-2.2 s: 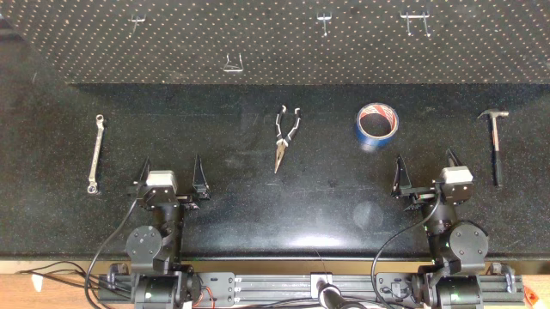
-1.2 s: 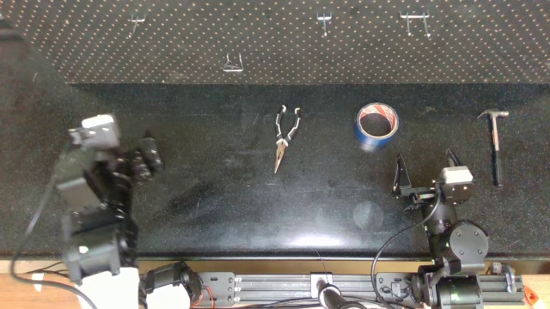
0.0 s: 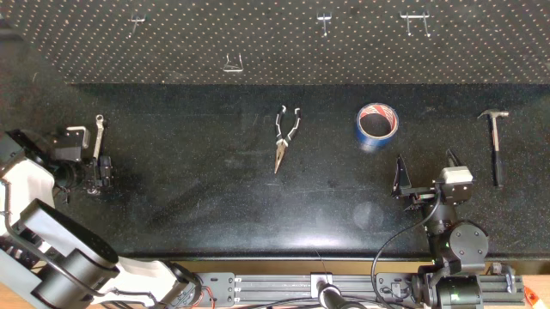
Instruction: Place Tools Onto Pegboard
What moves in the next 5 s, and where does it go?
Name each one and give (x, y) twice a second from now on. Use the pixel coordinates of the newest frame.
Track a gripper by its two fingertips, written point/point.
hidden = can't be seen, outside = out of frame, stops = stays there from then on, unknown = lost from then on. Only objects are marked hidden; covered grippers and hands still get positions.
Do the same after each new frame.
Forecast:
silver wrench: (96, 154) (96, 154) (96, 154) (96, 154) (96, 154) (93, 148) (74, 124) (76, 101) (119, 90) (135, 76) (134, 73)
left gripper: (86, 161)/(108, 158) (88, 161)/(105, 158) (90, 160)/(101, 159) (92, 160)/(98, 159) (92, 158)/(97, 158) (89, 153)/(94, 152) (72, 135)/(79, 133) (75, 112)/(83, 111) (117, 98)/(124, 97) (133, 84)/(139, 83) (132, 81)/(139, 80)

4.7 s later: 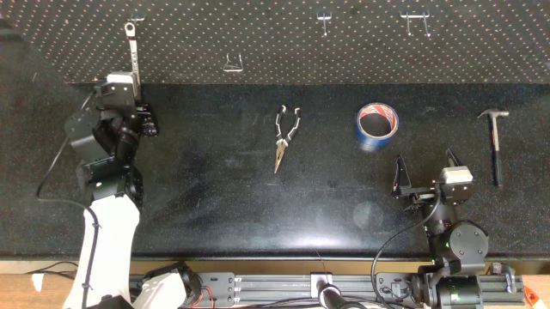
silver wrench: (136, 73) (133, 73) (125, 81) (131, 83) (135, 85) (136, 87) (136, 83) (136, 80) (139, 79) (149, 54) (152, 48)
left gripper: (133, 81)/(140, 80) (131, 81)/(137, 80) (123, 89)/(130, 88) (130, 91)/(137, 90) (133, 93)/(140, 92) (135, 94)/(142, 94) (134, 90)/(141, 90) (134, 87)/(141, 86) (137, 87)/(144, 86) (123, 88)/(160, 87) (137, 111)/(183, 110)

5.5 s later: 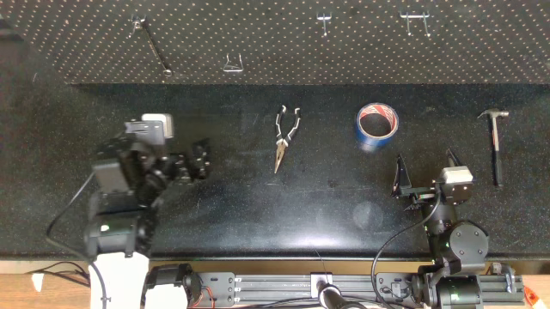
needle-nose pliers: (285, 136) (285, 136) (285, 136) (285, 136) (285, 136) (278, 138) (271, 140) (266, 126) (223, 83) (221, 47) (229, 46)
left gripper: (159, 140)/(208, 139) (260, 128)/(297, 136) (272, 122)/(307, 130) (273, 123)/(304, 130) (274, 124)/(302, 130) (269, 125)/(293, 130) (264, 126)/(284, 130) (259, 110)/(278, 114) (211, 71)/(230, 68) (210, 37)/(231, 33) (199, 48)/(231, 47)

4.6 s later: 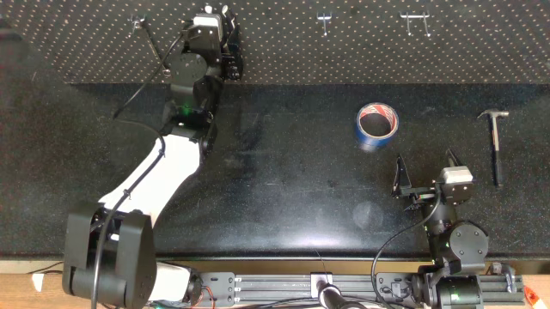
needle-nose pliers: (223, 39) (231, 48) (234, 52) stops
blue tape roll: (376, 125) (376, 125) (376, 125) (376, 125) (376, 125) (376, 125) (376, 125) (376, 125) (376, 125) hidden (373, 94)
left gripper: (213, 30)/(234, 27) (195, 53)/(231, 52) (179, 93)/(223, 94) (163, 144)/(211, 147) (155, 156)/(203, 155) stops
right gripper: (400, 154)/(449, 149) (400, 154)/(449, 149) (400, 154)/(449, 149) (400, 154)/(449, 149) (400, 154)/(449, 149) (400, 154)/(449, 149) (411, 118)/(466, 111) (376, 123)/(425, 117) (354, 132)/(396, 127) (356, 131)/(393, 126) (355, 108)/(393, 99)

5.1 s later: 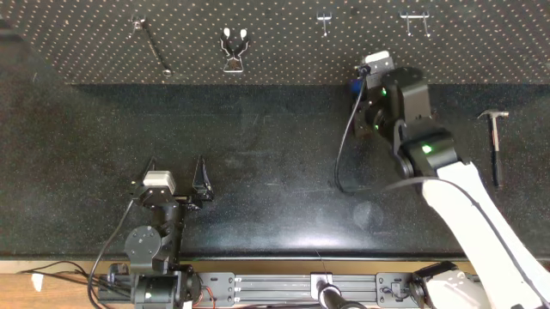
blue tape roll: (373, 94) (333, 36) (327, 32) stops
claw hammer: (496, 144) (496, 144) (496, 144) (496, 144) (496, 144) (496, 144) (496, 144) (496, 144) (496, 144) (495, 144) (485, 137)
right gripper: (354, 102)/(394, 93) (310, 51)/(352, 39) (295, 46)/(345, 37) (305, 69)/(365, 56) (399, 132)/(447, 127) (453, 157)/(492, 160) (467, 158)/(501, 158) (480, 158)/(507, 156) (485, 155)/(503, 154) (491, 154)/(500, 153) (484, 148)/(492, 146)

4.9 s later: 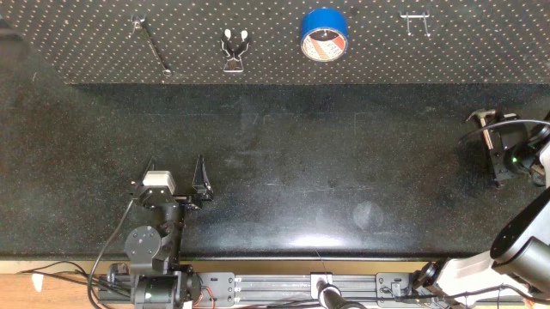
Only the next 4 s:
claw hammer: (490, 144) (465, 109) (440, 73) (418, 49) (418, 57) (413, 41) stops
right gripper: (489, 154)/(498, 153) (463, 120)/(472, 119) (437, 86)/(446, 85) (415, 63)/(424, 63) (413, 69)/(421, 69) (408, 78)/(451, 80) (406, 106)/(451, 104) (403, 133)/(451, 128) (401, 155)/(451, 147)

